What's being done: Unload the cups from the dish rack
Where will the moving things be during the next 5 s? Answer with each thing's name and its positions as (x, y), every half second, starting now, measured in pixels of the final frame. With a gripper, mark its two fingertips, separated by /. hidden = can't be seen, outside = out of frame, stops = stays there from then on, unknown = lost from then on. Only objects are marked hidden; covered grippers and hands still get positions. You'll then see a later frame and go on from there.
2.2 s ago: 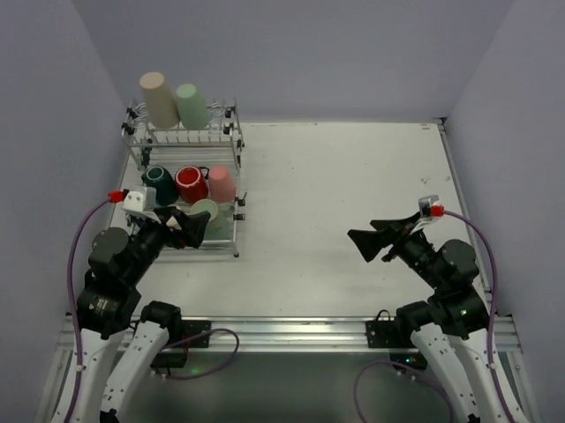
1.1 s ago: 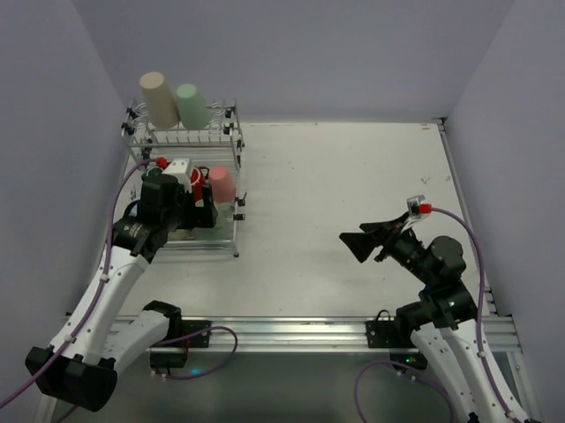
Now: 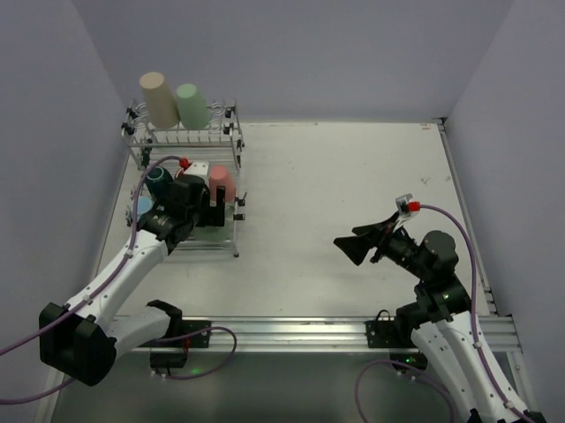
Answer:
pale green mug with teal inside: (210, 220) (210, 220) (210, 220) (216, 214) (239, 199) (263, 192) (264, 195) (270, 199) (287, 176) (295, 165) (295, 170)
robot's left gripper: (187, 210)/(220, 213) (192, 213)/(224, 216) (194, 214)/(220, 216) (190, 197)/(218, 199) (219, 187)/(242, 190) (244, 182)/(259, 186) (248, 185)/(259, 188) (225, 176)/(245, 188) (198, 204)/(227, 213) (196, 209)/(225, 218) (192, 209)/(222, 216)
robot's right gripper: (335, 239)/(352, 229) (334, 240)/(351, 230) (334, 239)/(350, 229) (320, 233)/(331, 228) (293, 228)/(298, 222) (276, 205)/(280, 200) (264, 199)/(264, 198) (269, 204)/(270, 204) (279, 175)/(282, 174) (292, 178)/(294, 176) (291, 179)/(293, 178)

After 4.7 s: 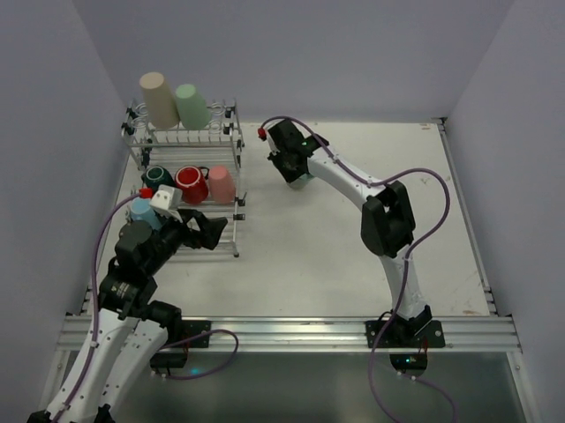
small cream cup with brown band: hidden (179, 226) (179, 226) (179, 226) hidden hidden hidden (215, 203) (230, 205) (236, 204) (294, 160)
robot's left gripper: (197, 210)/(225, 219) (184, 209)/(215, 212) (160, 216)/(193, 209) (157, 220)/(186, 205) (158, 228)/(185, 212) (162, 224)/(183, 212) (173, 213)/(194, 202) (206, 201)/(220, 197) (221, 203)/(229, 204) (223, 203)/(230, 205) (189, 194)/(215, 203)
robot's right gripper: (291, 177)/(293, 176) (288, 178)/(292, 175) (279, 167)/(299, 152) (284, 193)/(306, 179) (284, 193)/(302, 175) (282, 194)/(300, 177) (280, 197)/(296, 182) (253, 222)/(257, 213) (246, 218)/(249, 211) (237, 208)/(237, 208) (262, 181)/(264, 181)

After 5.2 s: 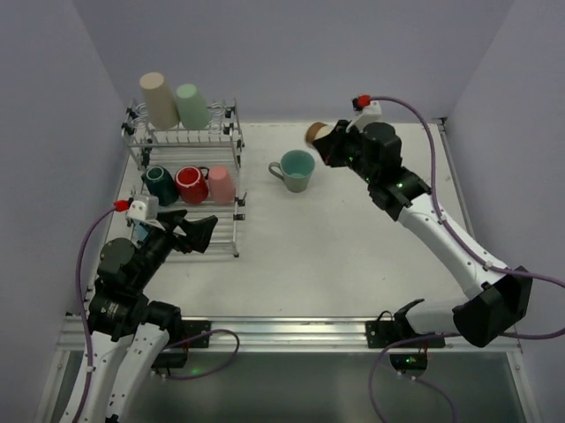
small cream cup with brown band: (323, 137) (357, 156) (342, 175) stops
light blue mug: (145, 216) (145, 216) (145, 216) (145, 216) hidden hidden hidden (148, 216) (154, 215) (175, 208) (209, 191)
robot's left gripper: (187, 209)/(215, 216) (189, 214)/(218, 221) (190, 214)/(218, 221) (180, 213)/(210, 213) (141, 206)/(175, 193) (134, 215)/(167, 203) (126, 216)/(158, 205) (132, 211)/(159, 202) (134, 209)/(158, 201) (155, 197)/(178, 192) (192, 183)/(206, 186)
robot's right gripper: (314, 143)/(316, 143) (351, 159)/(353, 159) (335, 177)/(337, 177) (324, 178)/(339, 175) (318, 173)/(345, 170) (313, 187)/(338, 183) (312, 186)/(336, 181) (310, 187)/(333, 181) (311, 189)/(333, 183) (299, 203)/(312, 194) (261, 215)/(266, 205)

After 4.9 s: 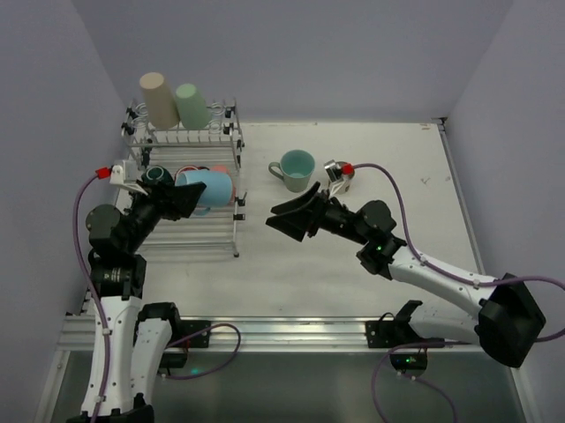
light blue mug: (204, 190) (223, 194) (229, 195) (279, 190) (395, 146) (385, 170) (378, 174) stops
robot's left gripper: (185, 182)/(202, 183) (206, 182)/(214, 189) (213, 185)/(219, 191) (205, 180)/(225, 193) (216, 207)/(238, 223) (216, 213)/(240, 229) (210, 212)/(236, 224) (200, 210)/(229, 217) (188, 172)/(220, 176) (173, 121)/(209, 114) (149, 189)/(181, 175)
robot's right gripper: (267, 219)/(272, 208) (245, 205)/(248, 195) (230, 201)/(230, 199) (266, 196)/(267, 195) (377, 132)/(381, 133) (372, 171)/(375, 172) (365, 171)/(368, 172) (359, 166)/(369, 167) (354, 148)/(382, 154) (342, 183)/(366, 185) (341, 182)/(363, 183)

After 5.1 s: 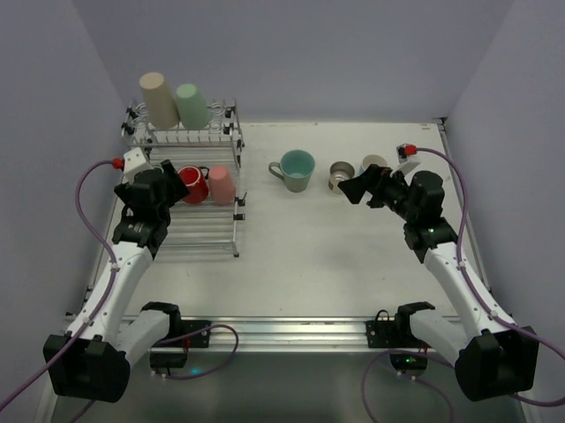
dark green mug: hidden hidden hidden hidden (162, 189) (164, 199) (187, 199) (212, 201) (222, 199) (250, 203) (294, 203)
robot's left gripper: (145, 196)/(176, 181) (139, 190)/(168, 175) (142, 187)/(171, 174) (144, 182)/(170, 171) (145, 185)/(168, 174) (137, 197)/(160, 183) (167, 192)/(186, 184) (197, 191)/(208, 191) (204, 193)/(211, 194) (199, 182)/(215, 187) (179, 202)/(206, 198)
robot's right gripper: (340, 183)/(362, 183) (340, 184)/(362, 183) (339, 185)/(360, 184) (338, 186)/(359, 185) (338, 186)/(359, 185) (329, 188)/(348, 185) (285, 217)/(294, 210) (242, 215)/(247, 208) (222, 204)/(223, 202) (244, 209)/(245, 208) (288, 200)/(291, 198)

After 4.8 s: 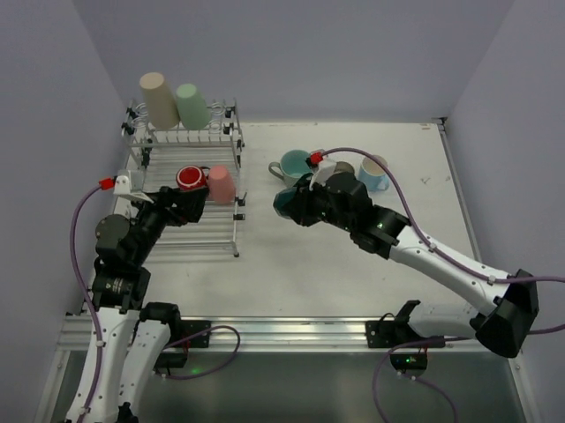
pink tumbler: (222, 184) (222, 184) (222, 184) (222, 184) (222, 184) (222, 184) (222, 184) (221, 183) (237, 187) (246, 202) (251, 206)
robot's left gripper: (180, 188)/(206, 188) (178, 215)/(204, 206) (173, 212)/(199, 200) (175, 205)/(201, 193) (192, 175)/(222, 171) (203, 172)/(232, 171) (209, 173)/(235, 173) (208, 170)/(227, 170) (216, 170)/(231, 172) (228, 184)/(236, 188) (232, 184)/(239, 190)
robot's right gripper: (283, 206)/(286, 205) (285, 212)/(288, 210) (280, 212)/(282, 210) (273, 212)/(291, 200) (275, 199)/(300, 185) (286, 204)/(310, 191) (287, 204)/(309, 191) (284, 205)/(306, 193) (261, 211)/(275, 203) (264, 208)/(273, 202) (263, 216)/(268, 210)

